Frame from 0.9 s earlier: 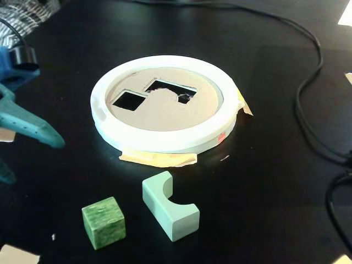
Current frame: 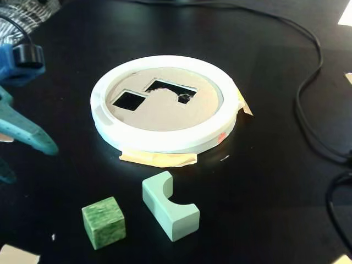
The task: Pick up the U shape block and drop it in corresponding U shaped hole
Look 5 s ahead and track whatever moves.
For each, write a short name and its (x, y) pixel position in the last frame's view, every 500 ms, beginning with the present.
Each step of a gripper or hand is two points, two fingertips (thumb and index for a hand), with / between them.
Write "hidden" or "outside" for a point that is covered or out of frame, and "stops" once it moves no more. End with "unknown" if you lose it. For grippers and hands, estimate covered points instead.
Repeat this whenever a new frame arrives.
mint green U-shaped block: (170, 207) (170, 207) (170, 207) (170, 207) (170, 207) (170, 207) (170, 207) (157, 212) (154, 209) (158, 188) (134, 91)
marbled green cube: (104, 223) (104, 223) (104, 223) (104, 223) (104, 223) (99, 224) (96, 226) stops
gripper: (25, 187)/outside (25, 187)/outside (50, 171)/(16, 190) (100, 127)/(53, 154) (151, 176)/(85, 206) (150, 210)/(85, 237) (135, 210)/(70, 233) (135, 211)/(125, 215) (142, 210)/(142, 210) (151, 195)/(151, 195) (124, 111)/(124, 111)

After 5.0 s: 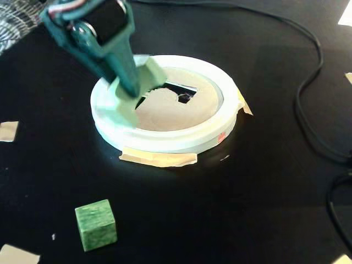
mint green U-shaped block: (134, 91) (130, 41) (151, 59) (167, 68) (171, 70) (169, 73) (169, 83) (169, 88) stops
human hand: outside outside (1, 25)/(11, 25) (2, 30)/(16, 29) (2, 38)/(23, 34) (3, 42)/(28, 33) (3, 43)/(30, 31) (3, 43)/(30, 32) (3, 44)/(29, 33) (3, 45)/(26, 35) (2, 46)/(23, 36)
gripper: (124, 111)/(124, 111) (122, 60)/(122, 60) (141, 66)/(141, 66) (165, 82)/(165, 81) (162, 79)/(162, 79) (155, 83)/(155, 83) (153, 95)/(153, 95) (154, 97)/(154, 80) (176, 85)/(167, 69) (152, 86)/(121, 83) (88, 105)/(50, 101)

